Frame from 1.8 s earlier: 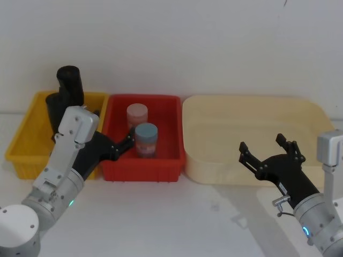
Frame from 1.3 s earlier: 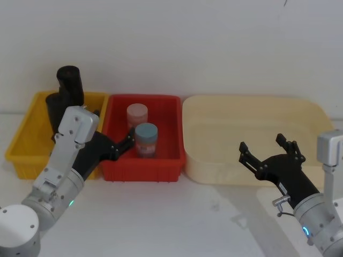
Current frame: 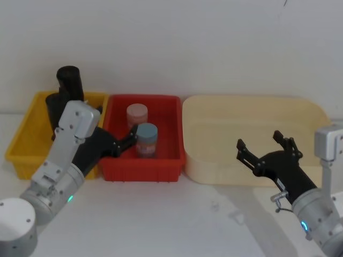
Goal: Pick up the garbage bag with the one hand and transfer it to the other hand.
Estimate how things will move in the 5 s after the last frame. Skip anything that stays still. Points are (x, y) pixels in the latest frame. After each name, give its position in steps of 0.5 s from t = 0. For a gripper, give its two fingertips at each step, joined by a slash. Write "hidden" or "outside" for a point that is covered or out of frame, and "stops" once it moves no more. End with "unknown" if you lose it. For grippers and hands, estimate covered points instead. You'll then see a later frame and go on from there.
robot's left gripper: (109, 108)/(141, 128) (107, 88)/(141, 112) (73, 85)/(109, 106) (43, 98)/(79, 114) (42, 104)/(76, 117) (48, 106)/(80, 119) (51, 104)/(83, 118) (56, 102)/(88, 115) stops
robot's right gripper: (239, 140)/(274, 131) (222, 124)/(254, 112) (203, 108)/(233, 96) (182, 101)/(211, 88) (168, 102)/(196, 89) (162, 101)/(190, 87) (158, 103)/(186, 88) (153, 109)/(180, 93) (141, 121)/(165, 105) (130, 126)/(153, 110) (129, 132)/(151, 115)

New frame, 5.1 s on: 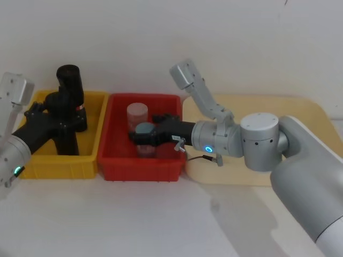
black garbage bag roll: (63, 125) (63, 125) (63, 125) (63, 125) (63, 125) (63, 125) (63, 125) (64, 125) (64, 125) (68, 105) (74, 80)
blue-lidded toothpick jar: (146, 140) (146, 140) (146, 140) (146, 140) (146, 140) (145, 140) (145, 140) (145, 140) (145, 140) (155, 117) (167, 88)
robot's left gripper: (59, 101)/(90, 113) (59, 101)/(90, 113) (58, 101)/(90, 113) (58, 101)/(90, 113) (58, 101)/(90, 113) (59, 101)/(90, 113) (60, 101)/(88, 113) (66, 104)/(82, 110) (67, 104)/(81, 110) (66, 89)/(82, 95) (81, 46)/(97, 55)
robot's right gripper: (128, 133)/(151, 116) (128, 134)/(150, 116) (128, 134)/(150, 116) (129, 135)/(151, 118) (131, 136)/(153, 118) (134, 134)/(149, 121) (135, 133)/(149, 122) (135, 134)/(149, 122) (135, 133)/(149, 122) (134, 118)/(149, 106) (159, 77)/(176, 66)

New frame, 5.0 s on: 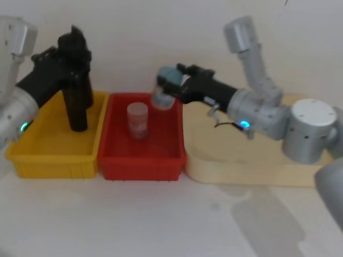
black garbage bag roll: (74, 80) (120, 51) (170, 48) (218, 53) (241, 58) (249, 61) (251, 62) stops
blue-lidded toothpick jar: (167, 88) (223, 72) (265, 79) (264, 94) (230, 131) (220, 140) stops
robot's left gripper: (81, 46)/(97, 55) (127, 28)/(142, 38) (179, 26)/(192, 36) (231, 31)/(243, 40) (257, 35)/(268, 44) (265, 37)/(276, 46) (268, 38)/(278, 47) stops
robot's right gripper: (159, 77)/(176, 66) (217, 61)/(237, 51) (259, 68)/(280, 59) (259, 80)/(278, 71) (252, 89)/(280, 74) (255, 89)/(284, 73) (272, 96)/(301, 79) (275, 100)/(303, 84) (262, 85)/(289, 71) (248, 84)/(273, 69) (239, 84)/(264, 69)

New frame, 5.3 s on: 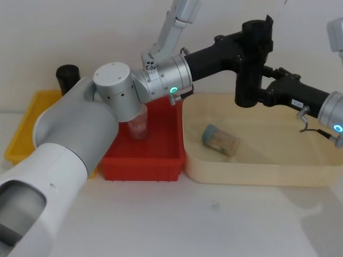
black garbage bag roll: (252, 63) (252, 63) (252, 63) (251, 63) (251, 63) (261, 59) (280, 53) (291, 82) (298, 116) (296, 124) (281, 127)
robot's left gripper: (269, 38)/(279, 47) (269, 38)/(279, 47) (269, 38)/(279, 47) (269, 38)/(279, 47) (267, 36)/(282, 49) (263, 33)/(285, 53) stops
robot's right gripper: (237, 82)/(262, 67) (230, 80)/(256, 65) (231, 75)/(248, 65) (232, 74)/(246, 66) (231, 74)/(245, 66) (238, 71)/(253, 63) (264, 62)/(279, 56) (274, 61)/(294, 54) (273, 62)/(303, 52) stops

